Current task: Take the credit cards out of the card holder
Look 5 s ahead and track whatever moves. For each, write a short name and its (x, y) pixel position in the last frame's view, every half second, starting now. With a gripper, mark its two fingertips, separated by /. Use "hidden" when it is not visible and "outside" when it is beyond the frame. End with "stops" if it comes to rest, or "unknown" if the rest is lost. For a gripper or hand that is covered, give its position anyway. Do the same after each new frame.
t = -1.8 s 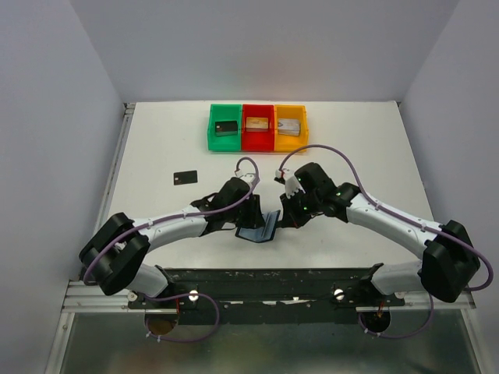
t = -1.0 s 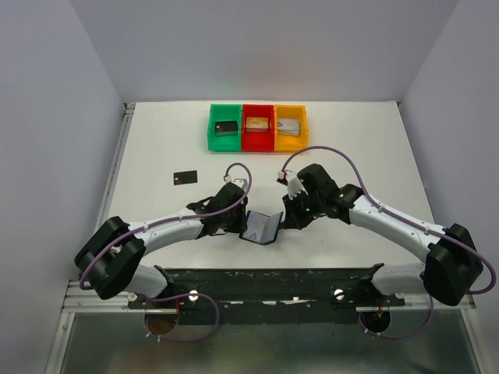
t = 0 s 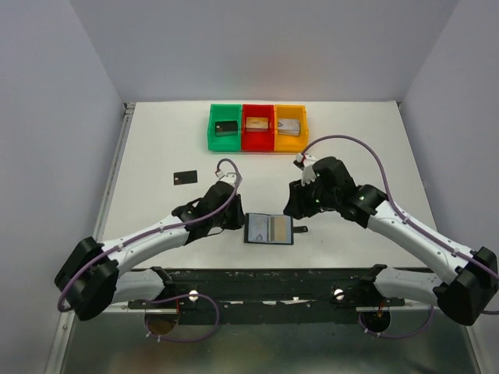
robot's left gripper: (245, 220)/(246, 220) (255, 219)/(255, 219) (253, 225)/(253, 225) (252, 226)/(252, 226) stops
robot's right gripper: (284, 212)/(292, 208) (262, 225)/(266, 224) (261, 226)/(265, 226) (263, 229)/(267, 229) (262, 229)/(267, 230) (261, 230)/(266, 230) (261, 230)/(265, 230) (260, 230)/(264, 231) (260, 229)/(264, 231) (262, 229)/(265, 230) (264, 227)/(265, 228)

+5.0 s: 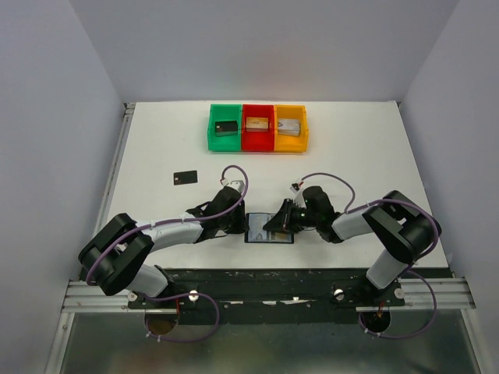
silver credit card: (260, 228) (260, 228) (261, 228) (263, 228) (263, 227) (264, 228) (265, 229) (267, 229) (269, 229) (272, 230) (276, 230)
robot's right gripper: (264, 227)/(265, 228) (265, 227)/(266, 227) (264, 227)/(266, 228) (263, 228)/(265, 230) (261, 227)/(264, 229) (264, 228)/(266, 230) (267, 229)/(269, 230) (269, 229)/(271, 229) (272, 230)/(273, 230) (273, 230)/(273, 230) (277, 230)/(277, 230)

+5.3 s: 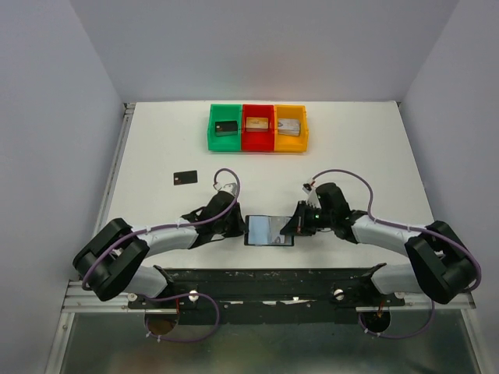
silver credit card: (278, 231) (284, 217) (278, 224) (275, 239) (272, 242) (266, 232) (249, 207) (221, 180) (213, 176) stops
robot's left gripper: (248, 229)/(248, 229) (243, 218)/(256, 218) (245, 195)/(256, 202) (263, 218)/(264, 227) (263, 233)/(263, 235) (263, 237)/(263, 237) (235, 197)/(235, 197) (214, 175)/(214, 175) (207, 173)/(207, 173) stops
robot's right gripper: (282, 231)/(282, 231) (288, 219)/(288, 219) (284, 225)/(284, 225) (279, 244)/(279, 244) (277, 243)/(277, 243) (277, 244)/(277, 242) (291, 211)/(302, 200) (287, 219)/(297, 212) (282, 222)/(292, 216) (278, 224)/(288, 218) (277, 224)/(288, 219)

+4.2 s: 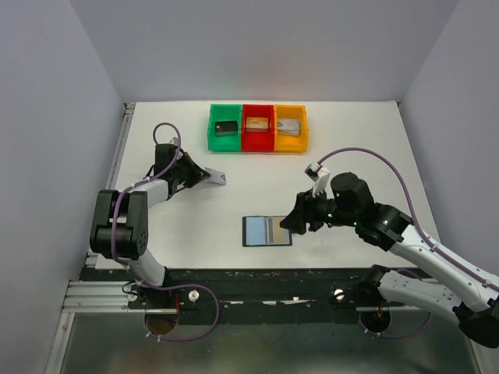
robot's left gripper: (209, 173)/(209, 173) (208, 173)/(210, 172) (205, 174)/(209, 171) (196, 174)/(200, 170) (199, 173)/(211, 169) (223, 206)/(239, 203) (228, 211)/(241, 209) (216, 214)/(237, 208) (250, 221)/(262, 221) (263, 224)/(275, 226) (264, 229)/(276, 231)
robot's right gripper: (281, 224)/(291, 218) (277, 224)/(288, 219) (277, 224)/(288, 219) (279, 226)/(289, 220) (288, 223)/(304, 221) (293, 233)/(308, 231) (296, 229)/(306, 229) (298, 227)/(298, 227) (292, 229)/(292, 229) (289, 227)/(289, 227) (288, 227)/(288, 227)

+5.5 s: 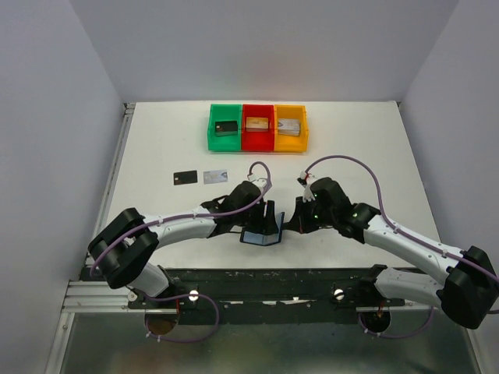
gold credit card: (272, 229) (271, 229) hidden hidden (254, 227) stops
robot's left gripper: (265, 227)/(278, 231) (263, 228)/(276, 231) (259, 225)/(272, 228) (250, 223)/(263, 225) (236, 224)/(250, 226) (237, 215)/(250, 215) (246, 215)/(247, 215) (243, 222)/(243, 222) (243, 226)/(243, 226) (244, 229)/(244, 229) (242, 220)/(242, 220)
robot's right gripper: (288, 226)/(288, 226) (289, 226)/(289, 226) (289, 226)/(289, 226) (289, 226)/(289, 226) (289, 226)/(289, 226) (290, 221)/(301, 216) (270, 222)/(273, 222) (259, 226)/(265, 227) stops

